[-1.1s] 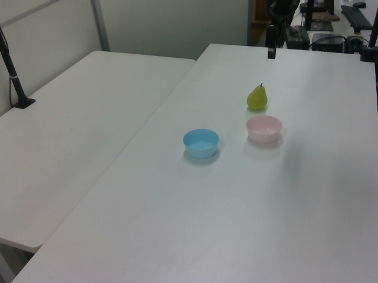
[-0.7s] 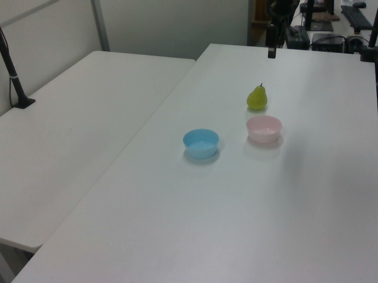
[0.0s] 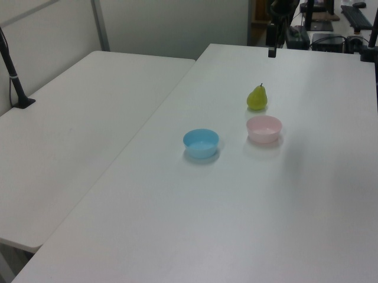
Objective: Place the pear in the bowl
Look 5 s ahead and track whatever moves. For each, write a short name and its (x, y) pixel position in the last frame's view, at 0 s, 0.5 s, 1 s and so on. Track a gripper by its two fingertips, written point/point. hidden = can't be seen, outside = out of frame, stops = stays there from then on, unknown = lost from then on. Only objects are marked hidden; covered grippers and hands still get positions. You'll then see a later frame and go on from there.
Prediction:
green pear: (258, 99) (258, 99) (258, 99) (258, 99) (258, 99) (258, 99) (258, 95) (263, 78) (266, 64) (265, 81) (264, 113)
gripper: (280, 45)/(272, 57) (283, 40)/(278, 52) (282, 37)/(279, 48) (269, 54)/(265, 66) (262, 81)/(259, 93) (259, 92)/(256, 104) (258, 95)/(257, 104) (263, 76)/(260, 85) (270, 52)/(268, 61) (267, 74)/(263, 85) (265, 109)/(261, 121)

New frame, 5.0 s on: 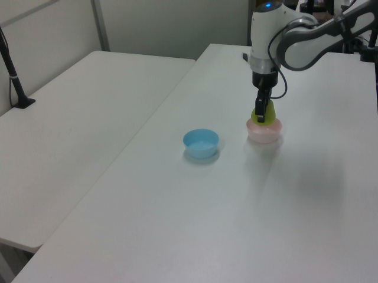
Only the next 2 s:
green pear: (264, 113) (265, 116) (267, 122) stops
gripper: (265, 109)/(261, 121) (266, 111)/(262, 123) (268, 118)/(264, 129) (268, 117)/(263, 128) (268, 114)/(262, 128)

